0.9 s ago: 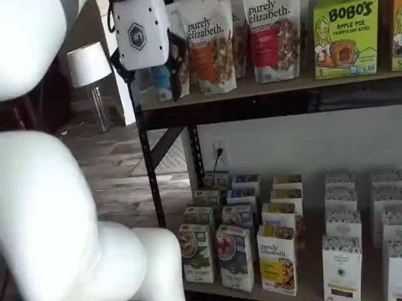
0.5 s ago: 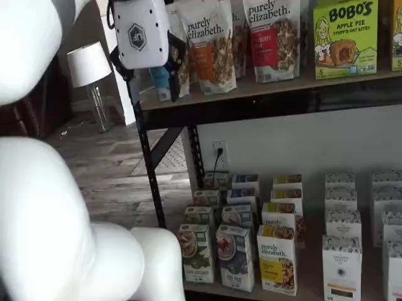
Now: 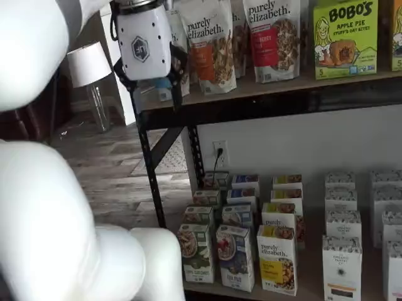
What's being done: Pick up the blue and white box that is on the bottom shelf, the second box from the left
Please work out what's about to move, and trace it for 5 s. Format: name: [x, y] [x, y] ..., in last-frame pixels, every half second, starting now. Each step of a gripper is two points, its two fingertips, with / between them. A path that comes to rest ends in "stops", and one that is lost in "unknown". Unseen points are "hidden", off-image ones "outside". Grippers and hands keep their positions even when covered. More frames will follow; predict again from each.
gripper: [140, 108]/[176, 106] [148, 125]/[182, 122] [155, 144]/[188, 142] [163, 161]/[195, 159] [167, 174]/[197, 174] [170, 185]/[199, 185] [173, 194]/[202, 194] [179, 204]/[208, 204] [182, 208]/[210, 208] [185, 213]/[211, 213] [192, 215]/[218, 216]

